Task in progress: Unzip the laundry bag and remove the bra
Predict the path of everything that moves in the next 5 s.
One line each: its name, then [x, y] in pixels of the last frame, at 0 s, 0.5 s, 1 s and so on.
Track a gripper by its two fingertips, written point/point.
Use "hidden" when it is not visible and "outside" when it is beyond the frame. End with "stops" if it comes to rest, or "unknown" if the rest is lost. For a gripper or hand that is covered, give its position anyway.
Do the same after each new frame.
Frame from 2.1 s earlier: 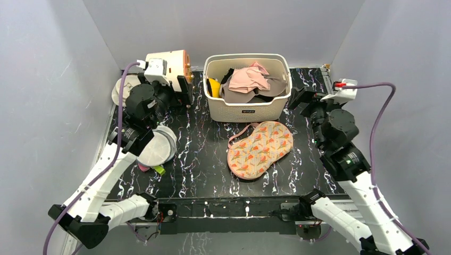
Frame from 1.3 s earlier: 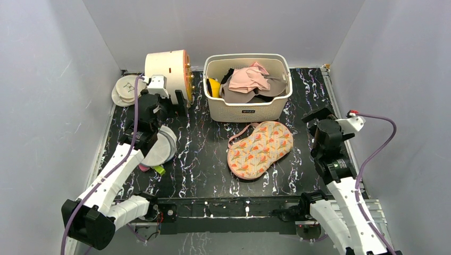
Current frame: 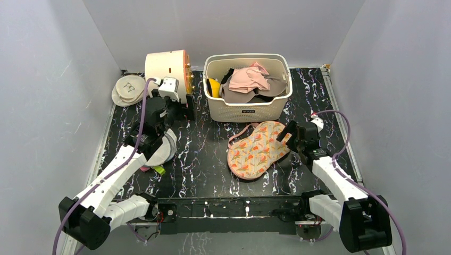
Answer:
peach patterned laundry bag: [260, 149] [239, 150] [221, 151] [221, 151] [221, 151] [221, 150] [219, 148] [217, 147] [215, 149] [211, 149] [208, 149]
robot's left gripper: [176, 99]/[197, 103] [179, 100]/[199, 104] [193, 109]/[213, 118] [216, 147]/[233, 158] [238, 160]/[245, 172] [244, 151]/[250, 162] [245, 153]/[246, 154] [233, 143]/[233, 143] [228, 141]/[228, 141] [227, 139]/[227, 139] [225, 138]/[225, 138]
robot's right gripper: [279, 135]/[295, 145] [257, 143]/[272, 149] [233, 155]/[248, 155] [257, 140]/[275, 138] [278, 132]/[297, 130] [281, 131]/[300, 129] [281, 132]/[300, 130] [277, 129]/[297, 128] [249, 143]/[263, 137] [240, 151]/[245, 148] [235, 143]/[239, 141]

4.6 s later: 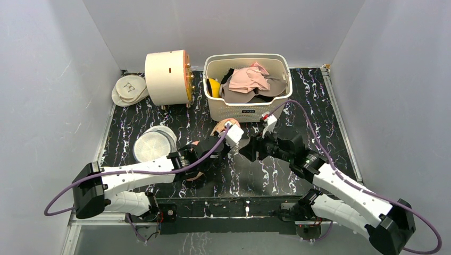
peach patterned laundry bag: [210, 149] [208, 149] [207, 149] [206, 149] [205, 149] [204, 149] [205, 150] [206, 151] [207, 154] stops
robot's left gripper: [228, 139]/[228, 139] [225, 137]/[225, 137] [225, 138]/[225, 138] [225, 137]/[225, 137] [224, 137]/[224, 137] [224, 138]/[224, 138] [224, 138]/[224, 138] [225, 138]/[225, 138] [228, 140]/[228, 140] [226, 139]/[232, 147] [227, 139]/[234, 146]
robot's right gripper: [240, 150]/[246, 147] [236, 143]/[240, 141] [231, 140]/[235, 137] [228, 139]/[230, 137] [230, 137]/[230, 137] [229, 137]/[230, 136] [228, 137]/[229, 136] [233, 132]/[233, 132] [240, 129]/[240, 129] [237, 133]/[237, 133] [235, 141]/[235, 141]

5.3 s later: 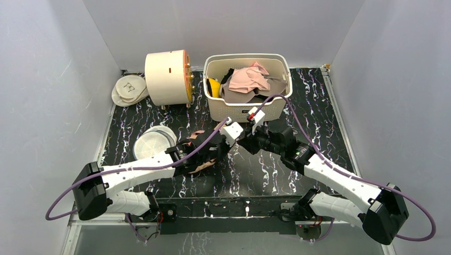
peach patterned laundry bag: [206, 151] [213, 149] [214, 145] [213, 143] [211, 143] [212, 141] [224, 139] [233, 143] [232, 149] stops
robot's left gripper: [231, 144]/[231, 144] [233, 146]/[233, 146] [231, 145]/[232, 147] [229, 142]/[235, 152] [229, 143]/[231, 146] [229, 142]/[229, 142] [231, 146]/[231, 146] [229, 141]/[235, 152] [231, 148]/[236, 157] [232, 149]/[232, 149] [231, 149]/[231, 149]
robot's right gripper: [238, 141]/[238, 141] [244, 134]/[244, 134] [245, 133]/[245, 133] [235, 143]/[235, 143] [234, 143]/[234, 143] [237, 138]/[237, 138] [248, 134]/[248, 134] [245, 143]/[245, 143] [237, 150]/[237, 150] [238, 148]/[238, 148] [248, 142]/[248, 142]

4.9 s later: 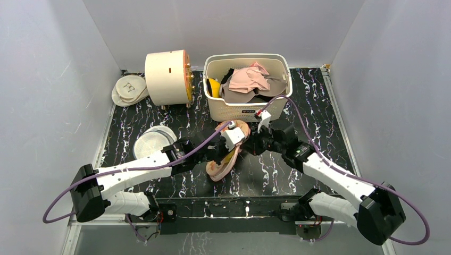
peach patterned laundry bag: [228, 150] [236, 152] [235, 151] [234, 155] [229, 152] [230, 148] [229, 149] [218, 157] stops
yellow bra: [228, 156] [236, 159] [230, 161] hidden hidden hidden hidden [213, 163] stops
robot's left gripper: [231, 149]/[231, 149] [231, 149]/[231, 149] [231, 146]/[237, 156] [232, 148]/[238, 159] [230, 148]/[230, 148] [228, 146]/[228, 146] [225, 145]/[229, 150] [226, 142]/[233, 151] [216, 129]/[228, 143] [230, 144]/[238, 159] [234, 147]/[234, 148]
robot's right gripper: [241, 146]/[241, 146] [250, 142]/[250, 142] [244, 141]/[244, 141] [237, 146]/[237, 146] [239, 144]/[239, 144] [258, 134]/[258, 134] [251, 139]/[251, 139] [239, 150]/[239, 150] stops

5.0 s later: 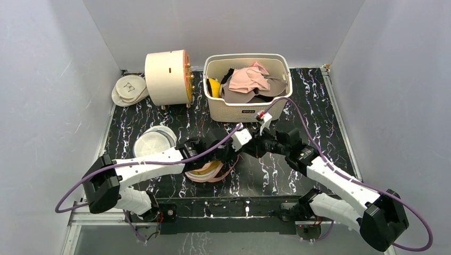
peach patterned laundry bag: [215, 157] [214, 151] [214, 147] [213, 146] [210, 143] [217, 143] [221, 147] [226, 154] stops
yellow bra: [211, 163] hidden hidden hidden hidden hidden [214, 152] hidden hidden hidden hidden
robot's left gripper: [232, 146]/[235, 151] [228, 145]/[228, 145] [218, 141]/[218, 141] [211, 138]/[211, 138] [208, 133]/[208, 133] [209, 133]/[209, 133] [221, 135]/[221, 135] [230, 138]/[238, 147] [224, 147]/[231, 163] [221, 159]/[223, 170] [221, 159]/[222, 161]
robot's right gripper: [240, 149]/[240, 149] [242, 146]/[242, 146] [248, 139]/[248, 139] [245, 143]/[245, 143] [237, 146]/[237, 146] [237, 141]/[237, 140] [264, 128]/[275, 127] [263, 125]/[274, 125] stops

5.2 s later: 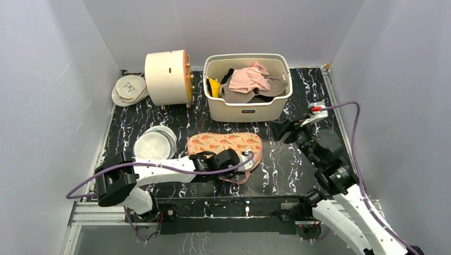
peach patterned laundry bag: [225, 153] [229, 156] [231, 159] [223, 156] [216, 155] stops
robot's left gripper: [224, 162]/[224, 162] [237, 149]/[237, 149] [216, 138]/[216, 138] [198, 137]/[198, 137] [186, 139]/[186, 139] [171, 124]/[186, 122] [170, 75]/[192, 76] [177, 94]/[198, 99] stops
robot's right gripper: [270, 121]/[282, 119] [280, 115]/[293, 112] [265, 123]/[278, 119] [248, 143]/[260, 140] [245, 143]/[257, 142] [246, 138]/[256, 138] [255, 142]/[262, 143] [254, 149]/[260, 150] [253, 151]/[257, 153] [253, 148]/[257, 149] [249, 146]/[253, 147]

